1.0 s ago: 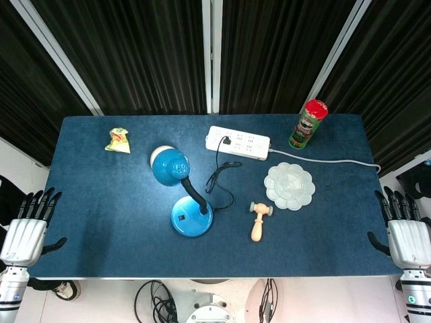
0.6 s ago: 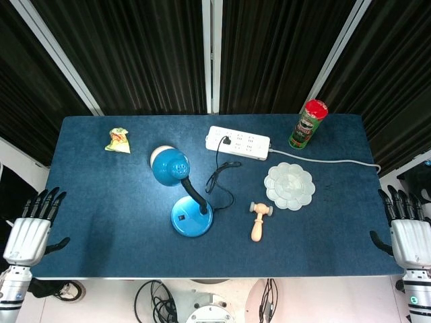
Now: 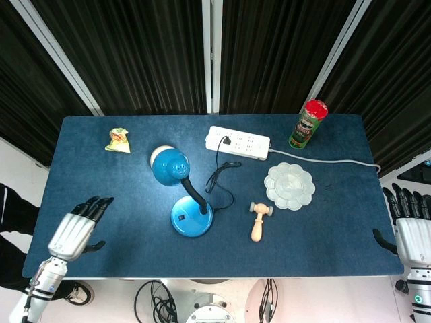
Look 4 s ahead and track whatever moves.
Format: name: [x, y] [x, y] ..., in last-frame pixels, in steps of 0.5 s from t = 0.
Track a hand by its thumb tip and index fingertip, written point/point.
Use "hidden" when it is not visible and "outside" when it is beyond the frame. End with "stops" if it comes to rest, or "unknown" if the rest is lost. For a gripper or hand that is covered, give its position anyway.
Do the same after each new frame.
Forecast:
left robot hand: [104, 242]/[113, 198] [140, 245]/[157, 210] [157, 241]/[177, 216] [162, 241]/[182, 217] [164, 240]/[182, 217] [165, 240]/[182, 217] [166, 239]/[182, 217] [160, 230]/[177, 204] [91, 219]/[92, 181]
right robot hand: [374, 229]/[384, 188] [377, 230]/[387, 188] [380, 231]/[391, 188] [381, 231]/[392, 188] [382, 231]/[392, 189] [382, 231]/[393, 189] [382, 231]/[393, 189] [382, 230]/[394, 188] [380, 231]/[390, 189]

